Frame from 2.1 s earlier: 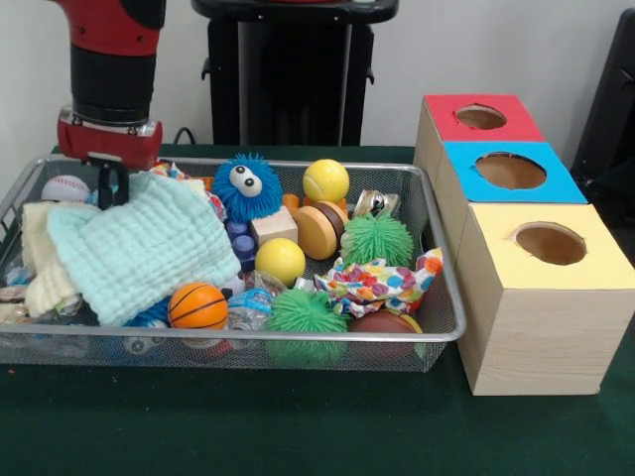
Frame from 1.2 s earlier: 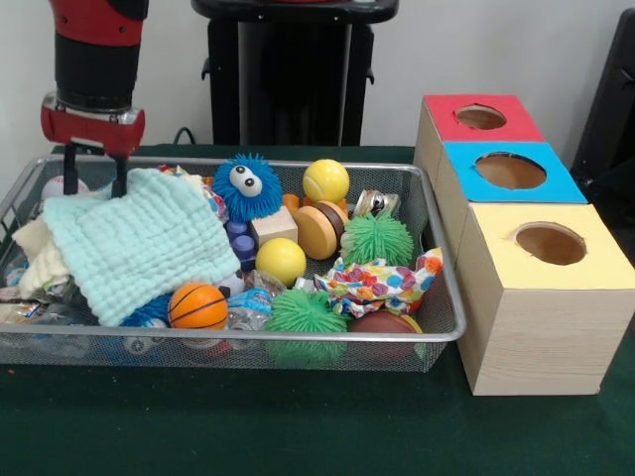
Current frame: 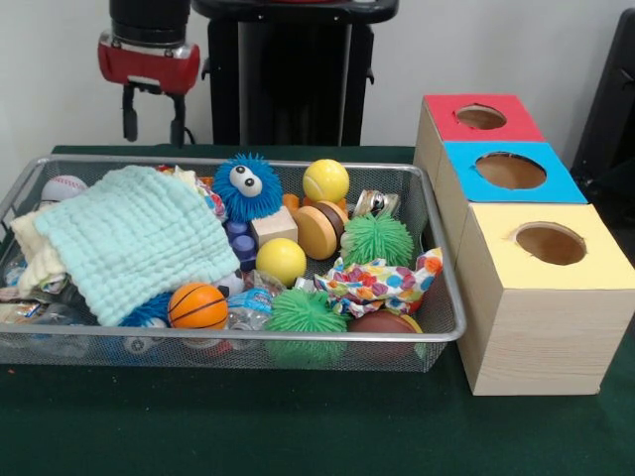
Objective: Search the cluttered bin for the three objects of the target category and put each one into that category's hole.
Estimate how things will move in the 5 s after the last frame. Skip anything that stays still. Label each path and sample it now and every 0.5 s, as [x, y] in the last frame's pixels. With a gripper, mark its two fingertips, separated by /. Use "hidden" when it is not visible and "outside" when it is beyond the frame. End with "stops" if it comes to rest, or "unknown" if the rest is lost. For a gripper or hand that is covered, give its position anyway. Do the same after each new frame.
blue spiky ball with eyes: [247, 188] [247, 188] [247, 188] [247, 188] [249, 190] [248, 192] [244, 194] [238, 199] [232, 205] [235, 211] [240, 217]
yellow tennis ball: [325, 181] [325, 181] [325, 181] [325, 181] [327, 185] [328, 188] [325, 188] [306, 189] [272, 190] [274, 190] [287, 190]
yellow smiley ball: [281, 262] [281, 262] [281, 262] [281, 262] [282, 262] [284, 264] [285, 265] [287, 267] [288, 267] [291, 268] [294, 271]
cream cloth: [50, 251] [50, 251] [50, 251] [50, 251] [48, 252] [46, 257] [45, 264] stops
gripper: [168, 146]/[133, 141] [234, 149]/[201, 147] [277, 161]/[247, 160] [278, 167]/[247, 165] [269, 200]/[239, 198] [260, 211]/[230, 208] [250, 213]/[220, 209] [239, 215]/[207, 210] [237, 216]/[205, 212] [242, 233]/[210, 234] [256, 240]/[225, 241]

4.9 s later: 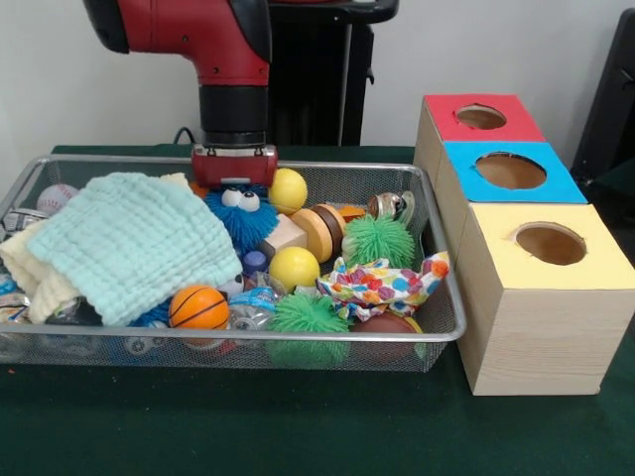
mint green cloth: [133, 246] [135, 245] [136, 245] [135, 245] [134, 244] [139, 240] [140, 242] [144, 240] [141, 231] [134, 225] [139, 227]
blue spiky ball with eyes: [240, 216] [245, 219] [260, 215] [264, 222] [253, 240] [253, 240] [254, 240] stops
cream cloth: [44, 269] [44, 268] [44, 266] [44, 266] [44, 264] [47, 257] stops
gripper: [253, 239]/[221, 240] [258, 243]/[227, 244] [277, 234]/[246, 231] [259, 205]/[226, 193] [193, 200]/[158, 186] [184, 221]/[151, 211] [187, 226]/[154, 217] [200, 224]/[168, 214] [175, 198]/[144, 186] [162, 192]/[131, 180] [191, 197]/[159, 186]

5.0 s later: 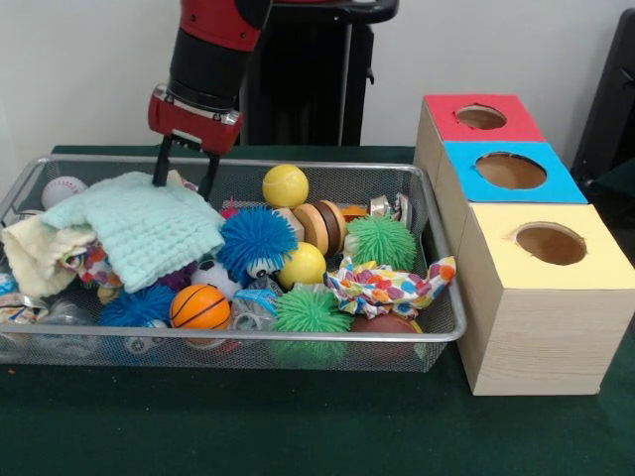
gripper: [191, 197]/[159, 186] [212, 199]/[180, 188] [222, 211]/[189, 202] [223, 233]/[191, 227] [233, 234]/[201, 227] [278, 221]/[246, 215] [293, 175]/[261, 168] [273, 160]/[244, 153] [275, 164]/[245, 158] [284, 164]/[254, 158] [292, 164]/[262, 159]

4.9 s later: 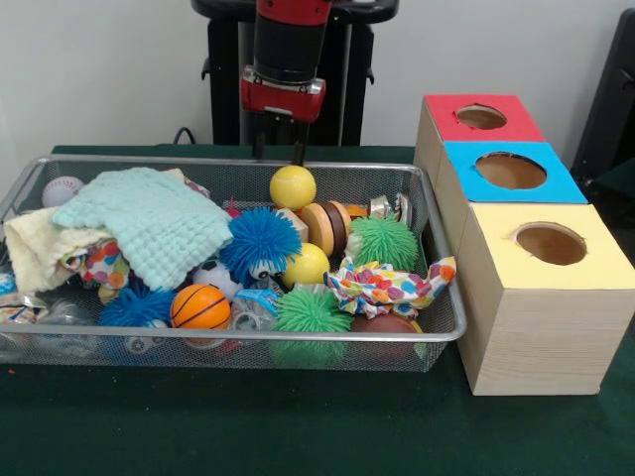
mint green cloth: [147, 223] [147, 223] [147, 223] [147, 223] [147, 223] [147, 223] [147, 223] [147, 223] [147, 223] [147, 223] [134, 220]
blue spiky ball with eyes: [260, 245] [260, 245] [260, 245] [260, 245] [260, 245] [260, 245] [260, 245] [260, 245] [260, 245] [259, 245] [222, 228]
yellow smiley ball: [305, 267] [305, 267] [305, 267] [305, 267] [305, 267] [305, 267] [305, 267] [305, 267] [305, 267] [301, 266] [261, 254]
polka dot wrapper: [389, 289] [389, 289] [389, 289] [389, 289] [389, 289] [389, 289] [389, 289] [389, 289] [387, 292] [385, 288] [372, 288]
clear plastic bottle: [253, 313] [253, 313] [253, 313] [253, 313] [253, 313] [253, 313] [253, 313] [253, 313] [253, 313] [252, 313] [240, 311]
gripper: [289, 164]/[259, 158] [317, 160]/[287, 155] [311, 149]/[280, 141] [292, 184]/[259, 176] [280, 206]/[245, 199] [302, 212]/[265, 206] [363, 242]/[326, 240] [406, 267]/[370, 268] [412, 277]/[376, 276] [371, 273]/[336, 268] [307, 287]/[273, 280]

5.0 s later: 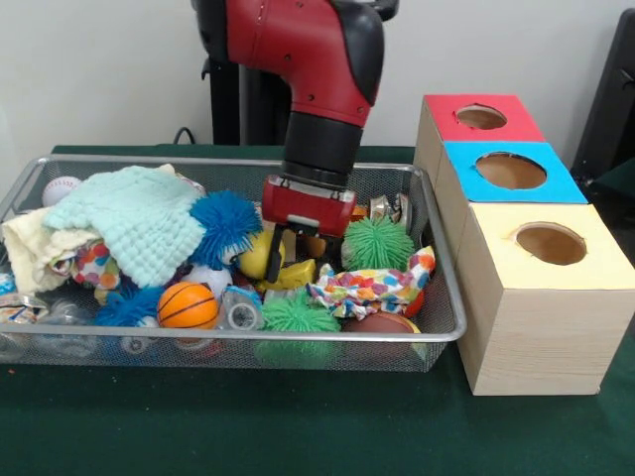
mint green cloth: [134, 220] [129, 217] [122, 216] [119, 216] [89, 214] [62, 221] [55, 222] [54, 223] [56, 225] [60, 226] [62, 226]
blue spiky ball with eyes: [222, 228] [214, 226] [209, 229] [206, 231] [160, 230] [136, 224] [125, 216] [123, 213] [128, 212] [132, 206] [136, 201]
yellow smiley ball: [261, 254] [252, 251] [245, 250] [240, 250] hidden [210, 251] [209, 250] [211, 249] [219, 248] [225, 239] [226, 234]
small orange basketball: [188, 309] [177, 304] [167, 303] [159, 301] [159, 297] [162, 297] [163, 301] [163, 305] [164, 308] stops
green spiky ball: [378, 247] [376, 247] [375, 248] [371, 250] [362, 253] stops
clear plastic bottle: [240, 311] [230, 310] [220, 309] [215, 305] [221, 305] stops
cream cloth: [47, 248] [45, 248] [42, 248] [40, 248] [17, 236] hidden hidden hidden hidden hidden hidden
gripper: [307, 287]/[273, 280] [291, 298]/[256, 291] [277, 308]/[243, 300] [273, 308]/[239, 299] [204, 310]/[204, 310] [168, 289]/[168, 289] [151, 264]/[151, 264] [143, 258]/[143, 258] [172, 263]/[140, 254] [191, 253]/[159, 245] [197, 204]/[163, 194]

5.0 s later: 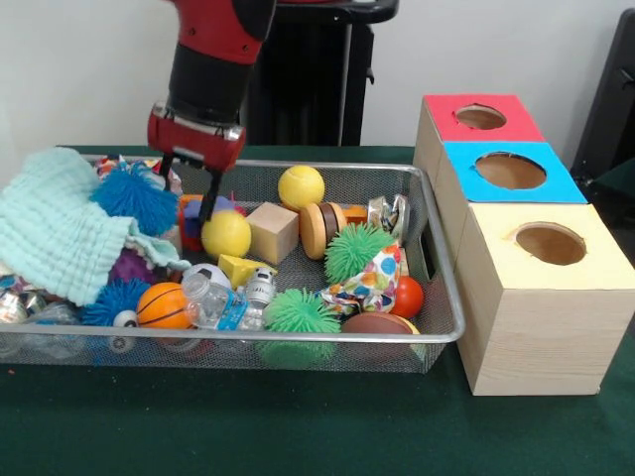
mint green cloth: [62, 226] [74, 224] stops
blue spiky ball with eyes: [136, 201] [192, 239] stops
yellow smiley ball: [226, 234] [226, 247] stops
gripper: [197, 203]/[164, 192] [189, 181]/[157, 172] [223, 199]/[195, 193] [265, 175]/[234, 171] [252, 85]/[220, 80] [320, 80]/[284, 76] [396, 112]/[359, 110] [382, 145]/[348, 143] [372, 189]/[338, 186] [388, 215]/[355, 212] [387, 226]/[355, 223]

